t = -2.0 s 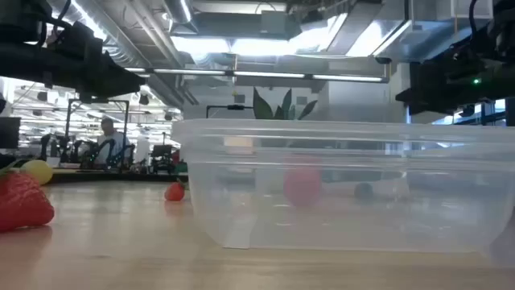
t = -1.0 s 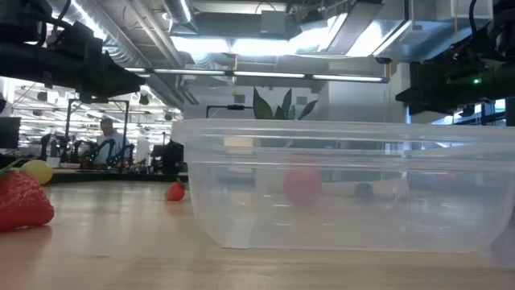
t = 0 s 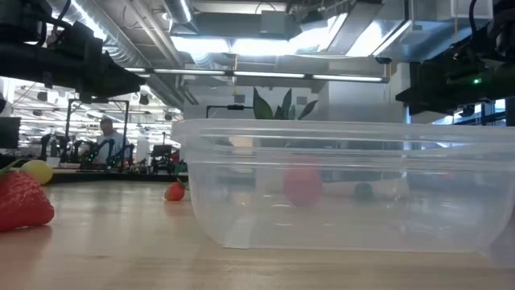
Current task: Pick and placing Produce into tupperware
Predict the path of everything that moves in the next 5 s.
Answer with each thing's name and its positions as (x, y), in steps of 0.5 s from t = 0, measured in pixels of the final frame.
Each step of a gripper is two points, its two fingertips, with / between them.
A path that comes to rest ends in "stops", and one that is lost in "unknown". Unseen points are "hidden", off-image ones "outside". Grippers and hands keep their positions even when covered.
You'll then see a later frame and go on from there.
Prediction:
robot's right gripper: (397, 97)/(411, 104) (397, 96)/(411, 105) (397, 96)/(411, 105) (396, 93)/(410, 106) (391, 25)/(403, 36) (388, 47)/(407, 50) (397, 106)/(417, 107) (428, 143)/(455, 144) (424, 166)/(452, 166) (421, 172)/(449, 173) (420, 185)/(444, 186)

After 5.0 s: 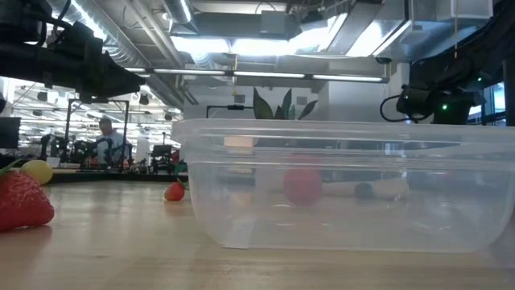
blackberry: hidden hidden hidden hidden hidden hidden hidden (378, 77) (335, 33) (340, 57) (389, 126)
robot's right gripper: (420, 185)/(444, 186) (420, 188)/(443, 188) (422, 188)/(441, 188) (423, 188)/(437, 189) (423, 189)/(435, 189) (422, 189)/(432, 189) (416, 157)/(425, 158) (367, 72)/(371, 78) (325, 19)/(326, 27) (338, 50)/(335, 60) (396, 143)/(386, 149)

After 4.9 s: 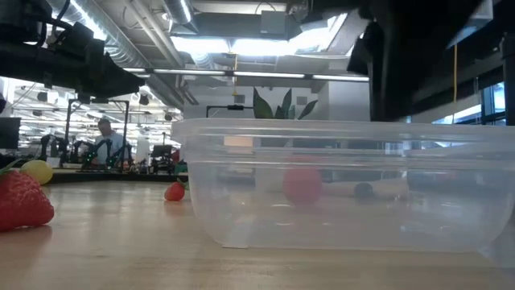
blackberry: (388, 113) (396, 177) (338, 201) stops
robot's right gripper: (393, 120)/(383, 128) (402, 172)/(387, 175) (417, 165)/(397, 172) (388, 29)/(373, 47) outside outside outside outside outside outside outside

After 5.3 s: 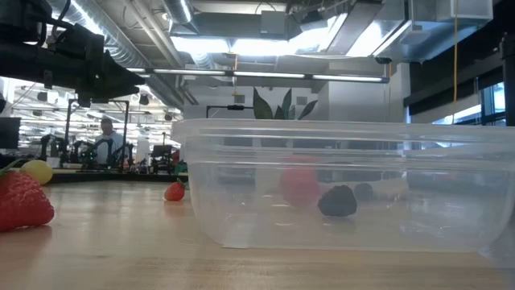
red strawberry with green leaves: hidden hidden hidden hidden (394, 1) (380, 46) (374, 123) (379, 200) stops
robot's right gripper: outside outside outside outside outside/(502, 12) (359, 20)/(362, 48) (386, 161)/(380, 167) (390, 166)/(382, 174) (365, 64)/(368, 89) (331, 92)/(347, 96) (344, 140)/(358, 135)

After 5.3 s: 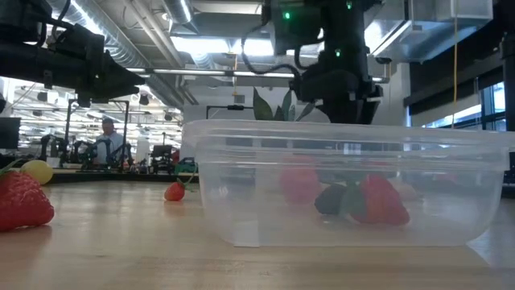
robot's right gripper: (349, 154)/(361, 149) (374, 156)/(384, 155) (360, 152)/(371, 152) (345, 149)/(366, 152) (348, 170)/(373, 170) (345, 181)/(371, 180) (347, 198)/(372, 194) (345, 201)/(364, 198) (350, 201)/(360, 199) (355, 200)/(355, 200) (344, 181)/(344, 181)

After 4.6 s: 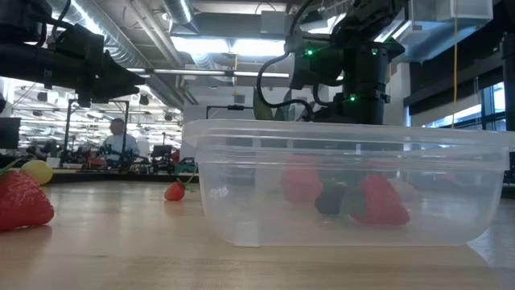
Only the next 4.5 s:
dark round grape: hidden hidden (306, 111) (315, 127) (323, 143) (324, 174) (299, 212) stops
robot's right gripper: (355, 200)/(355, 200) (340, 168)/(340, 168) (312, 28)/(312, 28) (374, 34)/(374, 34) (388, 164)/(388, 165) (390, 160)/(389, 164) (369, 112)/(368, 148) outside/(282, 46) (265, 72)/(299, 87) (278, 120)/(305, 124)

